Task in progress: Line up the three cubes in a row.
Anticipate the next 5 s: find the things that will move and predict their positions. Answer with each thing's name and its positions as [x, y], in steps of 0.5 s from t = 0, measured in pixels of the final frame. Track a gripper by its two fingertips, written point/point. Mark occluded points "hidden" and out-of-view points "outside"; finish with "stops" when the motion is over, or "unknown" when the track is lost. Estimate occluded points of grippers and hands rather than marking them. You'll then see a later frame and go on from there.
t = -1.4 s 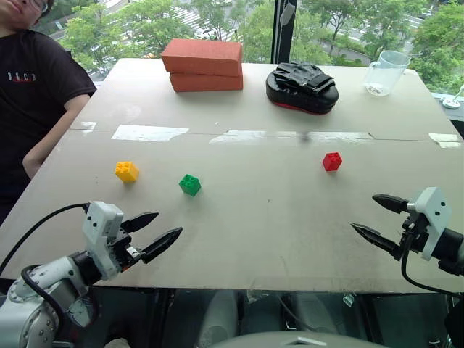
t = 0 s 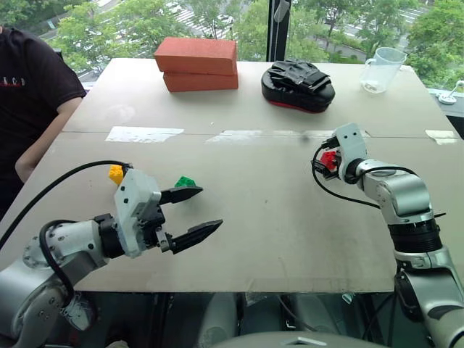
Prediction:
red toy cube: [328, 160] [310, 163] [296, 173] [293, 178] [293, 181] [294, 181] [297, 181] [297, 181] [297, 181] [294, 181] [298, 182]
green toy cube: [185, 187] [184, 188] [185, 187] [184, 188] [185, 187] [187, 186] [190, 185] [231, 180] [259, 179] [257, 181] [261, 181]
left gripper: [203, 189]/[223, 220] [200, 192]/[220, 223] [197, 199]/[217, 230] [194, 203]/[214, 235] [179, 201]/[203, 227] [165, 183]/[192, 197] [180, 178]/[199, 187] [231, 174]/[240, 187] [262, 172]/[265, 188] [250, 164]/[251, 186] [124, 172]/[150, 176]
right gripper: [338, 153]/[312, 161] [313, 154]/[301, 168] [294, 164]/[291, 181] [290, 170]/[290, 187] [291, 162]/[293, 188] [298, 169]/[296, 209] [307, 179]/[298, 221] [333, 183]/[317, 220] [354, 187]/[334, 222] [354, 185]/[334, 222] [325, 178]/[311, 215]

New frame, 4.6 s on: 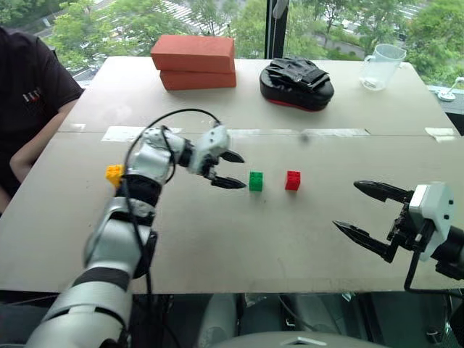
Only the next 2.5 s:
yellow toy cube: [117, 175] [128, 170] [126, 170] [159, 173] [199, 176] [225, 180]
left gripper: [245, 162]/[246, 186] [94, 175]/[126, 173] [114, 165]/[144, 162] [156, 169]/[171, 171] [203, 173]/[210, 182] [234, 177]/[233, 190]
right gripper: [353, 183]/[333, 221] [318, 176]/[305, 214] [320, 177]/[309, 215] [323, 181]/[310, 220] [326, 186]/[312, 226] [328, 189]/[313, 228]

